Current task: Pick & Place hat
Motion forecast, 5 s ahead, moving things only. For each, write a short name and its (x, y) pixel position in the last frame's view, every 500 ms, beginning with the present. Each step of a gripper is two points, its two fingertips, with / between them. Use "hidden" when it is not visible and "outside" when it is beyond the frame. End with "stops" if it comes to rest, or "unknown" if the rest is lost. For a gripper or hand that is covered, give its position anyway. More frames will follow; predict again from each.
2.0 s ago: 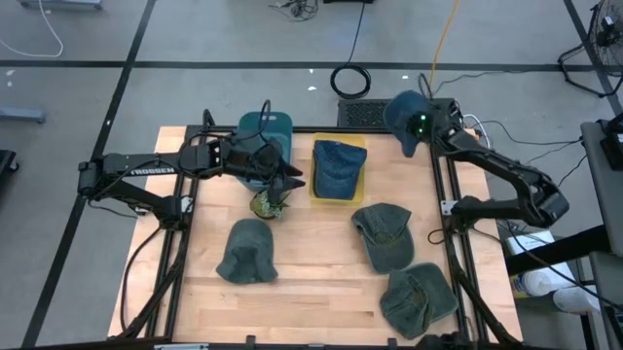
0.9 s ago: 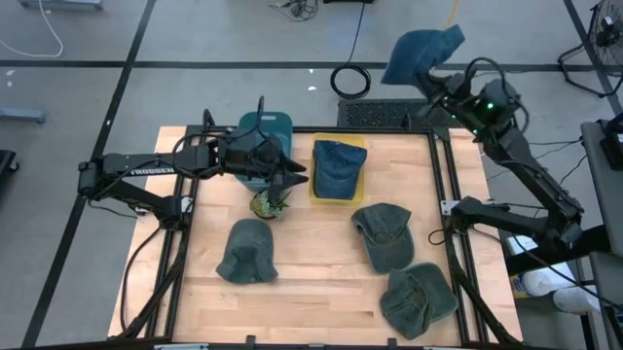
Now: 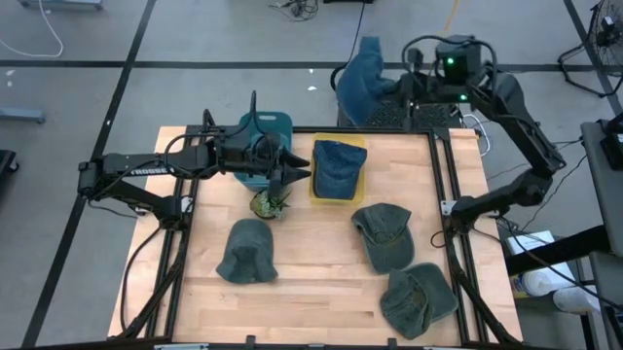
blue denim cap: (362, 84) (355, 109) (351, 131) (343, 145) (337, 159) (335, 167) stops
robot's right gripper: (379, 95)/(379, 95) (374, 114)/(374, 114) (368, 133)/(368, 133) (357, 144)/(357, 144) (349, 154)/(349, 154) (340, 166)/(340, 166) (348, 175)/(348, 175) (348, 182)/(345, 175) (353, 177)/(350, 159) (340, 163)/(342, 143) (327, 165)/(330, 141)

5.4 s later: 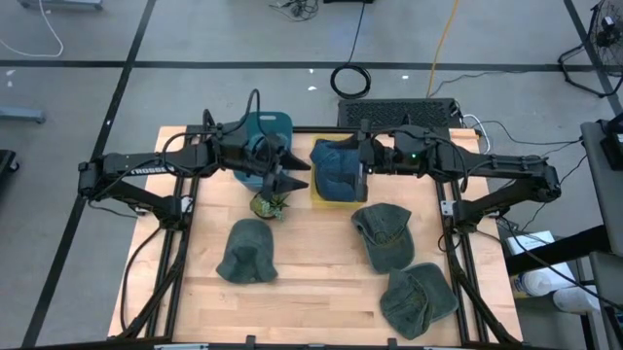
robot's right gripper: (326, 171)/(329, 147) (343, 174)/(349, 155) (384, 186)/(391, 177) (413, 207)/(424, 204) (423, 206)/(438, 202) (409, 218)/(425, 216) (407, 235)/(423, 232) (401, 245)/(416, 244) (393, 248)/(406, 248) (394, 253)/(402, 253) (394, 256)/(394, 256)

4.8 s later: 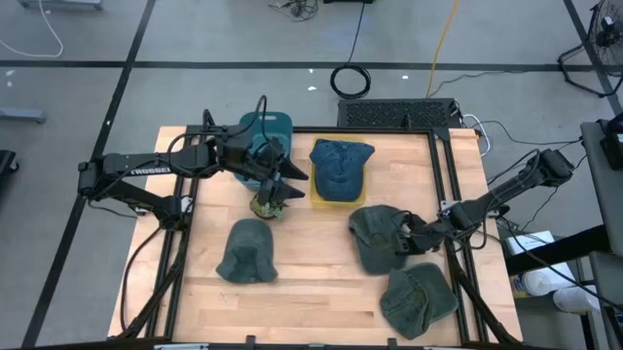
dark green cap: (380, 238) (367, 236) (364, 210) (374, 178) (366, 181) (352, 164) (334, 155) (310, 159) stops
robot's left gripper: (308, 179)/(304, 195) (309, 177)/(304, 194) (310, 172)/(306, 191) (313, 159)/(308, 182) (313, 156)/(307, 179) (301, 141)/(296, 169) (281, 131)/(274, 162) (274, 112)/(271, 144) (289, 117)/(284, 149) (287, 126)/(282, 145) (279, 145)/(278, 147)
robot's right gripper: (397, 254)/(399, 254) (383, 254)/(383, 254) (374, 235)/(374, 235) (379, 201)/(379, 201) (372, 208)/(372, 208) (369, 197)/(369, 197) (350, 195)/(350, 195) (331, 198)/(331, 198) (331, 198)/(331, 198) (333, 195)/(333, 195) (335, 193)/(335, 193)

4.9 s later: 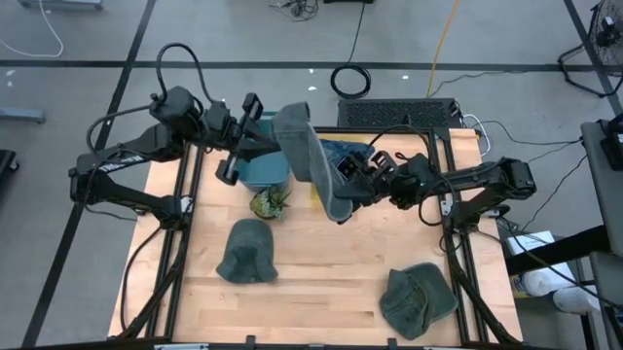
dark green cap: (309, 158) (308, 161) (287, 171) (261, 139) (260, 132) (263, 134) (260, 134) (259, 142) (261, 154) (264, 157) (268, 154)
robot's left gripper: (281, 144)/(280, 147) (276, 152)/(274, 155) (249, 128)/(247, 130) (224, 98)/(223, 101) (255, 99)/(255, 100) (251, 120)/(252, 120) (254, 122)/(255, 123) (252, 138)/(253, 139) (250, 139)/(250, 141) (257, 137)/(258, 139) (253, 122)/(259, 132)
robot's right gripper: (335, 193)/(335, 193) (336, 195)/(336, 195) (341, 194)/(334, 197) (327, 186)/(322, 189) (335, 108)/(332, 105) (366, 93)/(368, 87) (359, 102)/(360, 95) (350, 108)/(351, 101) (347, 110)/(348, 104) (347, 106)/(348, 100) (340, 119)/(341, 114)

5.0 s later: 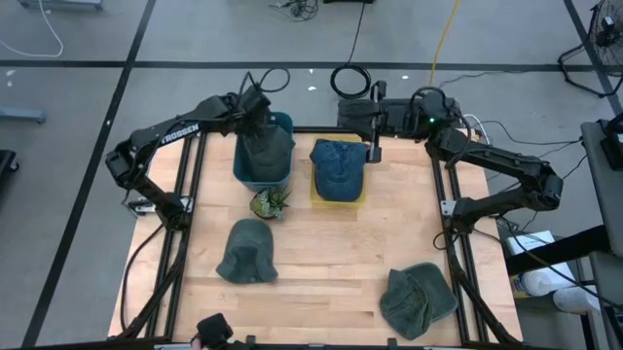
robot's left gripper: (253, 122)/(259, 132) (264, 113)/(277, 133) (271, 132)/(274, 145) (256, 108)/(260, 128) (261, 115)/(266, 139) (268, 124)/(272, 149) (271, 126)/(276, 149) (272, 131)/(276, 153) (272, 132)/(275, 153) (274, 136)/(278, 158) (277, 134)/(280, 157)
robot's right gripper: (340, 119)/(341, 114) (336, 125)/(337, 120) (337, 125)/(337, 120) (340, 121)/(340, 116) (341, 147)/(337, 132) (351, 170)/(346, 150) (371, 172)/(371, 150) (373, 191)/(371, 168) (379, 209)/(375, 186) (401, 224)/(396, 203) (414, 233)/(410, 213)

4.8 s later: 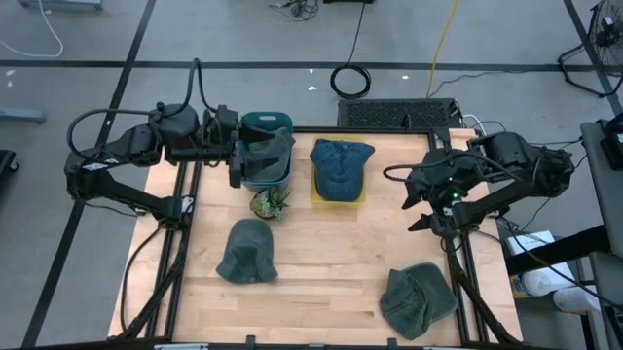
dark green cap: (417, 299) (417, 299) (417, 299) (417, 299) (417, 299) (417, 299) (417, 299) (417, 300) (417, 301) (409, 301) (398, 300)
robot's right gripper: (409, 229)/(404, 209) (424, 252)/(418, 233) (423, 259)/(414, 242) (422, 267)/(413, 252) (423, 271)/(415, 256) (422, 277)/(414, 264) (431, 288)/(423, 274) (431, 291)/(424, 278) (428, 289)/(423, 278) (424, 284)/(422, 280) (402, 287)/(402, 287)

